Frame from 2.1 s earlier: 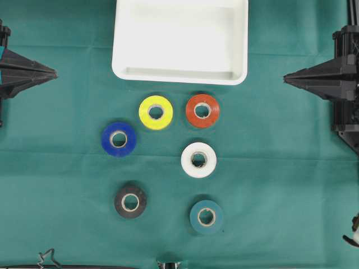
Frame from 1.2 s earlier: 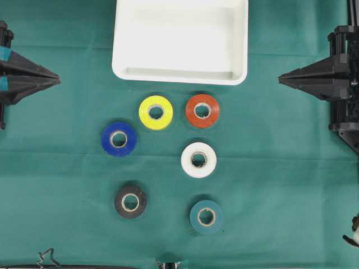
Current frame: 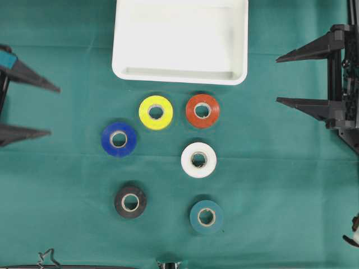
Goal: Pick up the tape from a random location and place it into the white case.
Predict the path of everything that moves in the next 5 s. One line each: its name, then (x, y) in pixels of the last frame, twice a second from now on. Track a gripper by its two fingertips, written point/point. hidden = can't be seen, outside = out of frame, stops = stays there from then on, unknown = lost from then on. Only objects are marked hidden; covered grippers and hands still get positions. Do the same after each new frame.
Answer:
robot's left gripper: (60, 88)/(45, 140) (59, 103)/(40, 155) (82, 114)/(63, 166) (118, 137)/(98, 189) (127, 142)/(108, 192) (140, 161)/(121, 207) (141, 169)/(121, 215) (142, 169)/(122, 215) (142, 170)/(122, 215) (145, 172)/(128, 212) (147, 178)/(130, 214)
robot's right gripper: (281, 105)/(279, 56) (281, 105)/(279, 56) (281, 105)/(279, 56) (280, 105)/(279, 56) (281, 105)/(279, 56) (278, 105)/(276, 56) (276, 106)/(274, 57) (275, 106)/(273, 58) (275, 107)/(273, 58) (272, 108)/(270, 60) (269, 109)/(268, 61)

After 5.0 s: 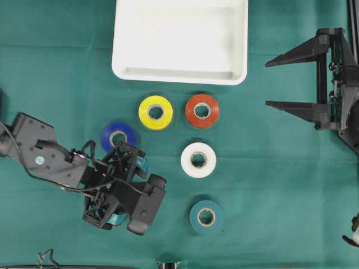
black tape roll: hidden hidden (130, 201) (130, 200) hidden hidden hidden hidden hidden hidden (144, 97)
robot's left gripper: (147, 178)/(129, 214) (148, 176)/(131, 209) (142, 188)/(138, 196) (142, 189)/(138, 195) (141, 196)/(137, 203) (132, 198)/(128, 206) (127, 197)/(121, 206) (127, 195)/(122, 204) (127, 195)/(122, 204) (142, 149)/(138, 158) (149, 71)/(148, 80)

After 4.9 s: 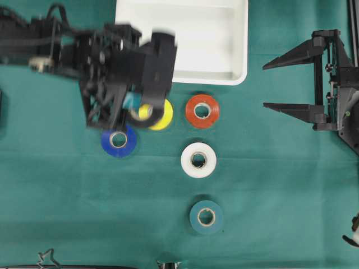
black tape roll: (145, 110) (137, 48) (143, 12) (168, 11) (188, 11) (188, 11) (187, 11) (183, 13) (179, 16) (175, 19) (174, 20)
robot's left gripper: (150, 87)/(148, 96) (139, 15)/(140, 24) outside outside outside outside outside (181, 1)/(183, 9) (176, 2)/(178, 8) (176, 3)/(178, 10) outside/(179, 14)

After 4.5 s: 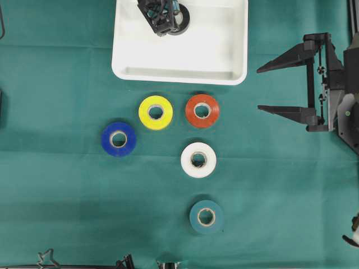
robot's left gripper: (176, 3)/(178, 10) outside/(180, 15) outside/(185, 21) outside/(178, 11) outside outside/(172, 45) (164, 17)/(164, 63) (116, 8)/(118, 59) (61, 15)/(67, 64) (57, 32)/(62, 79) (57, 32)/(61, 79)

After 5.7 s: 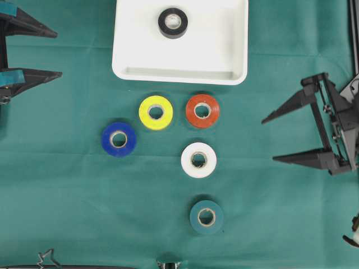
robot's right gripper: (278, 165)/(264, 119) (279, 167)/(264, 121) (275, 175)/(259, 129) (255, 198)/(236, 152) (229, 228)/(208, 183) (230, 228)/(209, 184) (225, 228)/(207, 184) (221, 230)/(205, 185) (221, 230)/(205, 185) (221, 230)/(205, 185) (217, 228)/(202, 186)

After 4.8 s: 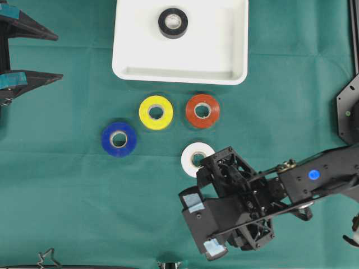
robot's left gripper: (58, 34)/(62, 80) (57, 38)/(62, 83) (57, 41)/(61, 85) (57, 42)/(62, 86) (57, 42)/(62, 86) (57, 42)/(61, 86) stops
robot's right gripper: (219, 229)/(203, 186) (210, 228)/(197, 187) (207, 225)/(196, 187) (206, 223)/(196, 187) (202, 216)/(196, 196) (201, 212)/(198, 201) (204, 211)/(200, 200) (216, 213)/(212, 200) (234, 213)/(229, 197) stops

